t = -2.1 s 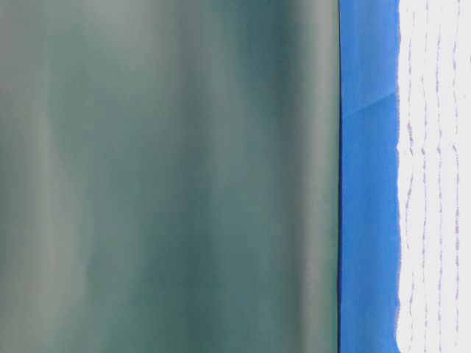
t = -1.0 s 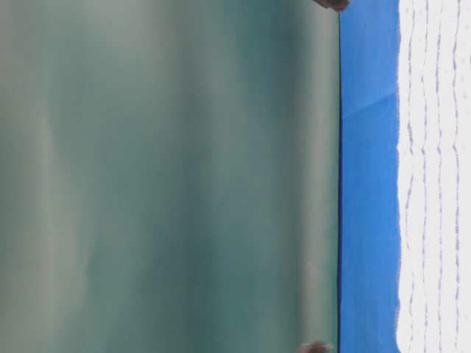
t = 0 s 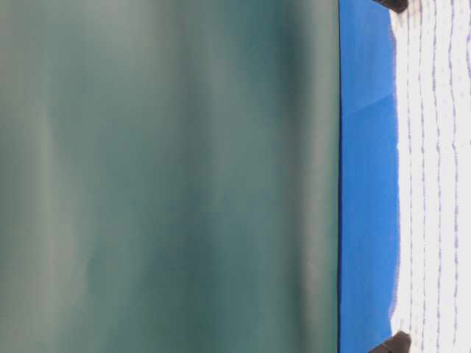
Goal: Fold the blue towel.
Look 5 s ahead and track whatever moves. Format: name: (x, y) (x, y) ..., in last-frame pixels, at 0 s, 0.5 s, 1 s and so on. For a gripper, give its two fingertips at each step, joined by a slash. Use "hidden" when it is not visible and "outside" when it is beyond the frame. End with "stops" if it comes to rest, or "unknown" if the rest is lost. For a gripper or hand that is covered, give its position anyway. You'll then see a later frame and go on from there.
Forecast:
white towel with blue stripes: (435, 176) (431, 176) (423, 176) (436, 184) (448, 191) (461, 198) (467, 177) (467, 176) (467, 173) (466, 157) (463, 154)
left gripper: (408, 335)/(404, 333) (383, 328)/(378, 325) (375, 338)/(369, 332) outside outside outside outside outside (419, 350)/(415, 349) outside outside
right gripper: (405, 7)/(400, 11) (381, 12)/(376, 16) (379, 4)/(373, 8) outside outside outside outside outside outside outside outside

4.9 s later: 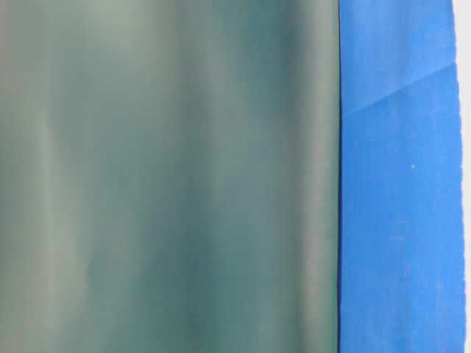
white towel with blue stripes: (465, 151) (455, 169) (423, 172) (390, 182) (382, 158) (391, 115) (403, 119) (416, 123) (423, 157) (422, 186) (422, 187)
left gripper: outside (386, 352)/(381, 351) (359, 346)/(351, 341) (312, 279)/(300, 270) (295, 156)/(284, 147) (308, 83)/(297, 76) (336, 90)/(325, 83) (364, 97)/(353, 90) (390, 145)/(379, 138) (436, 192)/(422, 184) (332, 277)/(316, 267)
right gripper: outside outside (319, 31)/(313, 36) (296, 69)/(291, 74) (274, 120)/(269, 125) (267, 137)/(262, 142) (276, 143)/(271, 148) (285, 149)/(280, 154) (307, 176)/(302, 181) (322, 181)/(315, 187) (316, 146)/(310, 151)

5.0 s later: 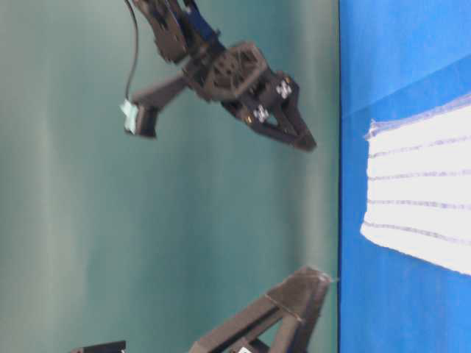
white towel with blue stripes: (422, 187) (422, 187) (422, 187) (422, 187) (422, 187) (422, 187) (418, 187) (410, 185) (411, 182) (424, 181) (441, 180)
left gripper: (330, 279)/(313, 269) (300, 266)/(291, 261) (312, 268)/(304, 263) (333, 245)/(326, 241) (366, 238)/(359, 233) (377, 234)/(373, 229) (370, 229)/(366, 226) (351, 229)/(347, 224) (366, 240)/(359, 236) (403, 266)/(394, 259) (451, 286)/(439, 278)
right gripper: (316, 145)/(310, 150) (325, 89)/(318, 96) (321, 88)/(314, 94) (344, 126)/(338, 131) (372, 134)/(366, 141) (381, 141)/(376, 147) (375, 141)/(371, 147) (361, 134)/(356, 139) (371, 120)/(365, 127) (417, 101)/(409, 109) (454, 88)/(446, 98)

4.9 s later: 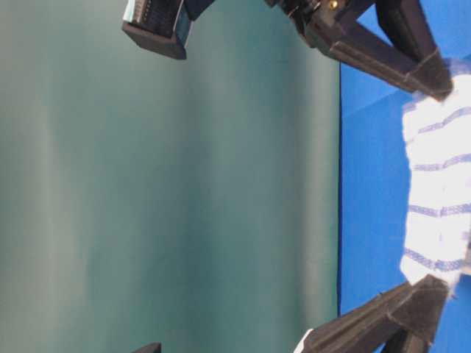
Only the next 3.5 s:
white towel with blue stripes: (439, 179) (448, 180) stops
left gripper: (447, 285)/(435, 277) (467, 291)/(456, 284) (414, 310)/(403, 301) (341, 332)/(330, 322) outside outside outside outside
right gripper: (451, 90)/(443, 99) (468, 81)/(459, 91) (423, 60)/(408, 80) (363, 35)/(338, 67) outside outside outside outside

